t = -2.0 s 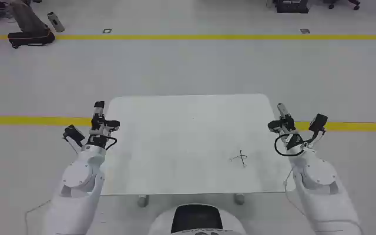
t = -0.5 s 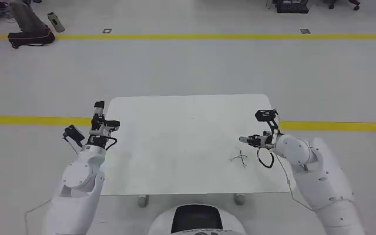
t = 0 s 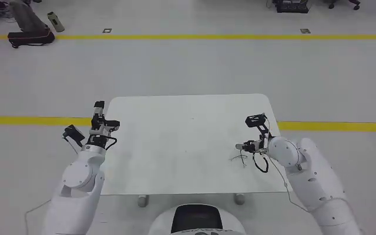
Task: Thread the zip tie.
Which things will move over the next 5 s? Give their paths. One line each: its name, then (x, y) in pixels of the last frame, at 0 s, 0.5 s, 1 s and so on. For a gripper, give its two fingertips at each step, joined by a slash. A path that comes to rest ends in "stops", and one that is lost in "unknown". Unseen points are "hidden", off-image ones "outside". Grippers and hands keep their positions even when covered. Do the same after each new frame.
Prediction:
robot's right gripper: (234, 147)/(262, 141) (233, 158)/(260, 147) (227, 157)/(253, 151) (226, 157)/(253, 153) (226, 157)/(254, 153) (228, 154)/(256, 152) (228, 156)/(256, 153) (227, 155)/(255, 152) (228, 154)/(256, 150) (233, 153)/(248, 152) (235, 155)/(244, 154)

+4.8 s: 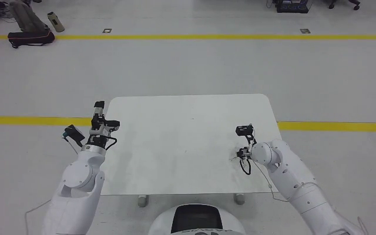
black zip tie: (242, 159) (242, 159) (242, 159) (242, 159) (242, 159) (241, 159) (243, 155) (244, 152) (243, 146) (247, 133) (250, 125)
robot's right gripper: (234, 154)/(244, 153) (237, 155)/(242, 155) (238, 155)/(243, 155) (239, 155)/(241, 155) (239, 155)/(240, 155) (239, 156)/(239, 156) (240, 152)/(240, 152) (244, 147)/(244, 147) (241, 145)/(242, 145) (247, 129)/(247, 130) (251, 120)/(251, 121)

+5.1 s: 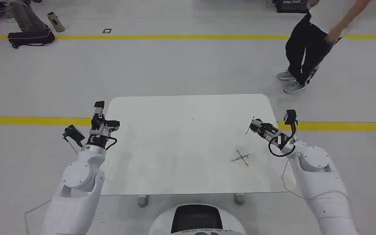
black zip tie: (250, 125) (251, 123) (258, 117) (252, 120) (245, 123) (240, 123) (234, 124) (230, 123) (221, 124) (217, 123) (214, 123)
robot's left gripper: (114, 122)/(100, 102) (114, 122)/(100, 102) (114, 122)/(100, 102) (114, 122)/(100, 102) (145, 124)/(139, 106) (144, 121)/(138, 103) (171, 130)/(166, 109) (178, 130)/(175, 109) (194, 133)/(194, 113) (198, 134)/(198, 113) (202, 131)/(201, 111)
robot's right gripper: (251, 120)/(251, 121) (252, 118)/(252, 118) (259, 112)/(259, 112) (259, 112)/(259, 112) (249, 117)/(249, 117) (243, 118)/(243, 119) (238, 119)/(237, 119) (235, 119)/(235, 119) (223, 120)/(223, 120) (219, 120)/(219, 120) (220, 117)/(220, 118)

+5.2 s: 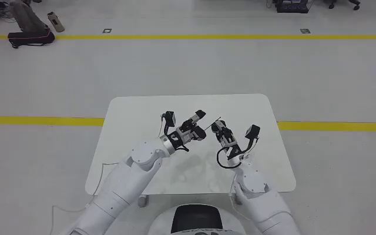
robot's left gripper: (203, 132)/(202, 112) (204, 133)/(204, 113) (205, 133)/(203, 113) (206, 132)/(203, 111) (208, 129)/(207, 116) (210, 127)/(210, 123) (210, 129)/(210, 123) (210, 127)/(210, 127) (211, 128)/(211, 128) (209, 130)/(209, 130) (205, 131)/(205, 131)
robot's right gripper: (216, 120)/(216, 120) (216, 120)/(215, 120) (217, 120)/(217, 120) (216, 121)/(216, 121) (218, 120)/(218, 121) (219, 119)/(219, 119) (219, 119)/(219, 119) (218, 120)/(218, 120) (221, 118)/(217, 124) (226, 118)/(217, 134) (236, 121)/(221, 139)

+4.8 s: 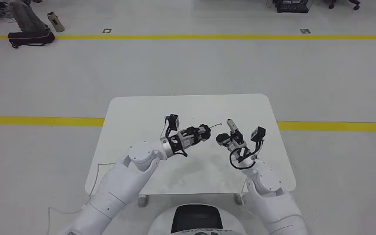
black zip tie: (212, 127) (209, 136) (211, 141) (213, 143) (213, 142) (213, 141) (209, 140) stops
robot's left gripper: (209, 129)/(209, 128) (204, 138)/(204, 137) (205, 140)/(205, 140) (207, 142)/(207, 141) (206, 142)/(206, 142) (205, 142)/(205, 141) (201, 140)/(201, 140) (201, 142)/(201, 142) stops
robot's right gripper: (230, 119)/(219, 136) (235, 125)/(219, 145) (241, 128)/(222, 150) (237, 132)/(220, 155) (234, 136)/(216, 156) (237, 134)/(218, 155) (237, 131)/(216, 153) (239, 128)/(217, 150) (238, 126)/(217, 150) (237, 128)/(217, 151) (225, 136)/(216, 147)

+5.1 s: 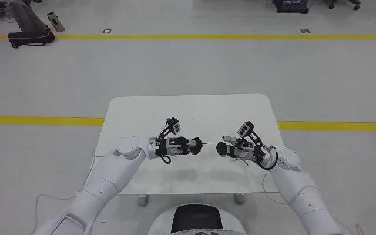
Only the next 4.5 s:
robot's left gripper: (202, 144)/(202, 144) (202, 144)/(202, 144) (202, 144)/(202, 144) (202, 144)/(202, 144) (202, 144)/(202, 144) (202, 144)/(202, 144) (202, 144)/(202, 144) (201, 149)/(200, 138) (199, 153)/(198, 134) (205, 148)/(205, 130)
robot's right gripper: (224, 136)/(216, 147) (220, 137)/(215, 146) (218, 139)/(215, 144) (220, 141)/(217, 145) (220, 139)/(217, 143) (219, 140)/(216, 143) (217, 142)/(217, 142) (220, 137)/(220, 138) (220, 137)/(220, 137) (223, 135)/(222, 136)

